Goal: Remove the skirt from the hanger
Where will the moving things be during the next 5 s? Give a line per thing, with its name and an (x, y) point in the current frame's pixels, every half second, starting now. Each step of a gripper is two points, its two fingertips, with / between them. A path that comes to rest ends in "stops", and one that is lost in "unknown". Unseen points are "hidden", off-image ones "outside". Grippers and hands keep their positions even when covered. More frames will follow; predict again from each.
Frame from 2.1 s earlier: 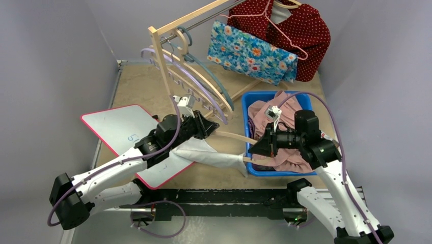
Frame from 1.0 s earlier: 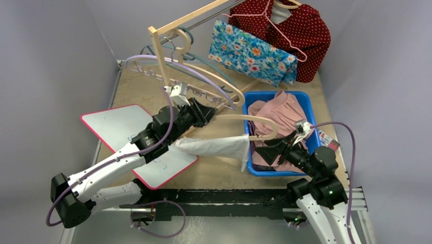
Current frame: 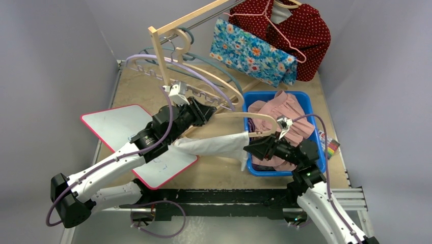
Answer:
white skirt: (215, 146) (215, 146) (223, 143) (234, 142) (251, 134) (291, 133) (302, 129) (291, 130) (281, 133) (276, 135) (275, 135)
wooden hanger: (221, 127) (220, 124) (218, 122) (215, 126) (212, 130) (212, 132) (211, 133) (212, 132) (213, 131) stops
robot's left gripper: (212, 108)/(215, 108) (210, 107)/(212, 107) (203, 104)/(205, 104) (199, 107)/(202, 107) (200, 112)/(203, 112) (199, 114)/(202, 114) (199, 114)/(201, 114) (201, 113)/(204, 113) (202, 111)/(205, 111) (203, 112)/(206, 112) (207, 112)/(210, 112)
robot's right gripper: (244, 147)/(245, 144) (243, 144)/(243, 144) (256, 134)/(256, 134) (261, 133)/(261, 133) (277, 108)/(277, 108) (318, 100)/(318, 100) (349, 80)/(349, 80) (312, 105)/(312, 105) (299, 104)/(299, 104) (283, 116)/(283, 116) (268, 124)/(270, 125)

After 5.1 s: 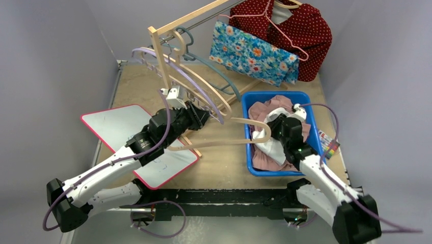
wooden hanger: (217, 131) (218, 132) (218, 133) (218, 133) (221, 130) (253, 98) (248, 59) (232, 46) (225, 46) (219, 45) (216, 45)
robot's left gripper: (208, 112)/(210, 112) (210, 113)/(213, 113) (210, 114)/(213, 114) (210, 114)/(213, 114) (204, 113)/(217, 115) (198, 115)/(212, 118) (191, 116)/(205, 119) (189, 115)/(204, 119) (189, 115)/(204, 119) (192, 113)/(207, 117) (188, 111)/(203, 114)
robot's right gripper: (268, 123)/(271, 125) (275, 112)/(291, 115) (253, 128)/(266, 121) (255, 134)/(258, 132) (259, 135)/(259, 135) (279, 118)/(280, 118) (276, 91)/(276, 91) (264, 78)/(265, 78) (259, 81)/(259, 81) (255, 80)/(255, 80) (251, 78)/(251, 78)

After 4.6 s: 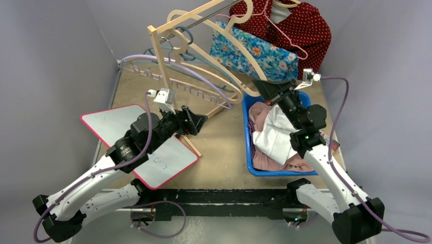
wooden hanger: (218, 45) (215, 45) (211, 45) (207, 52) (204, 56) (204, 55) (189, 64) (192, 67) (195, 73) stops
robot's left gripper: (190, 113)/(206, 116) (188, 111)/(204, 114) (193, 111)/(209, 114) (194, 112)/(209, 114) (193, 114)/(207, 116) (193, 115)/(207, 116) (194, 115)/(208, 117) (195, 115)/(209, 117) (196, 117)/(210, 119) (194, 120)/(208, 123) (195, 122)/(209, 126)
robot's right gripper: (254, 79)/(254, 79) (250, 79)/(250, 79) (249, 79)/(249, 79) (246, 83)/(246, 83) (240, 93)/(241, 92) (241, 86)/(242, 85) (228, 95)/(229, 94) (227, 100)/(233, 92) (244, 117)/(259, 106) (245, 117)/(264, 113) (268, 75)/(290, 76)

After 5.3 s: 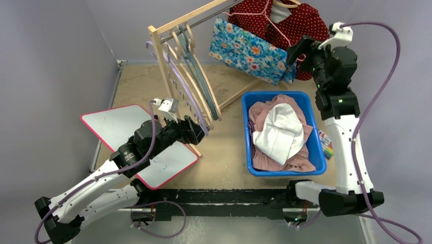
blue floral skirt: (252, 52) (252, 54) (248, 52) (251, 53) (252, 54) (254, 53) (253, 53) (252, 51) (248, 49) (237, 53) (225, 50)
pink wire hanger: (263, 30) (263, 30) (259, 30) (260, 31) (261, 31) (262, 30) (261, 29) (261, 27) (259, 25) (251, 25) (241, 23)
robot's left gripper: (194, 123)/(208, 128) (191, 127)/(207, 132) (189, 128)/(205, 132) (186, 128)/(203, 132) (186, 128)/(203, 132) (185, 129)/(202, 132) (185, 129)/(202, 133) (185, 129)/(202, 132) (182, 128)/(199, 131) stops
robot's right gripper: (288, 48)/(312, 52) (280, 41)/(300, 41) (268, 57)/(280, 55) (265, 52)/(272, 51) (268, 47)/(268, 47) (265, 47)/(269, 46) (269, 58)/(278, 57) (269, 63)/(279, 62) (269, 62)/(273, 62) (258, 64)/(259, 64) (253, 63)/(254, 63)

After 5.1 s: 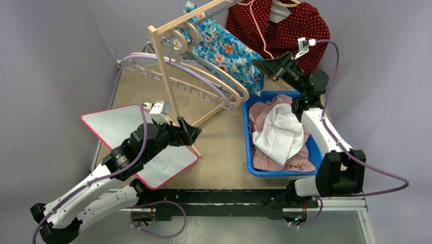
blue floral skirt: (223, 49) (218, 49) (214, 56) (217, 77) (229, 106) (248, 121) (254, 124) (243, 139) (234, 150) (225, 157) (224, 157)
pink wire hanger: (238, 22) (236, 23) (236, 29) (235, 47) (239, 76) (255, 89) (260, 91) (239, 109) (222, 123) (211, 134) (210, 135)
robot's left gripper: (183, 128)/(200, 129) (182, 127)/(199, 129) (183, 128)/(200, 129) (184, 128)/(201, 129) (187, 127)/(204, 128) (190, 126)/(207, 128) (187, 124)/(203, 126) (189, 125)/(206, 126) (198, 126)/(214, 127) (200, 124)/(213, 124) (204, 120)/(214, 120)
robot's right gripper: (254, 61)/(254, 61) (255, 63)/(255, 63) (257, 70)/(256, 70) (255, 89)/(255, 89) (258, 112)/(258, 112) (273, 123)/(274, 123) (287, 123)/(288, 123) (260, 133)/(261, 133) (251, 146)/(251, 146) (246, 154)/(246, 153) (245, 155)/(246, 154)

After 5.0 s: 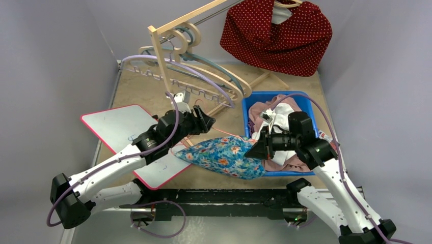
wooden hanger: (194, 64) (194, 59) (194, 59) (194, 60) (194, 62) (195, 64) (196, 66) (196, 69) (197, 70) stops
blue floral skirt: (223, 157) (225, 157) (224, 156) (225, 154) (227, 151) (227, 150) (228, 155) (248, 144) (287, 153) (329, 162) (283, 125)
pink wire hanger: (210, 135) (210, 133) (209, 131) (209, 130) (209, 128) (209, 128) (209, 132) (207, 133) (205, 134) (203, 135) (200, 134)
robot's left gripper: (204, 120)/(214, 119) (209, 117)/(210, 117) (204, 112)/(205, 112) (202, 111)/(203, 111) (202, 110)/(203, 109) (203, 110)/(203, 110) (203, 114)/(204, 114) (203, 114)/(204, 114) (202, 114)/(203, 114) (200, 116)/(201, 116) (196, 116)/(197, 116)
robot's right gripper: (245, 155)/(245, 154) (246, 152)/(251, 148) (251, 157)/(263, 153) (258, 153)/(273, 152) (251, 158)/(262, 158) (252, 153)/(252, 153) (258, 135)/(258, 135) (285, 121)/(285, 121) (343, 127)/(343, 127) (340, 84)/(340, 84) (320, 71)/(320, 71)

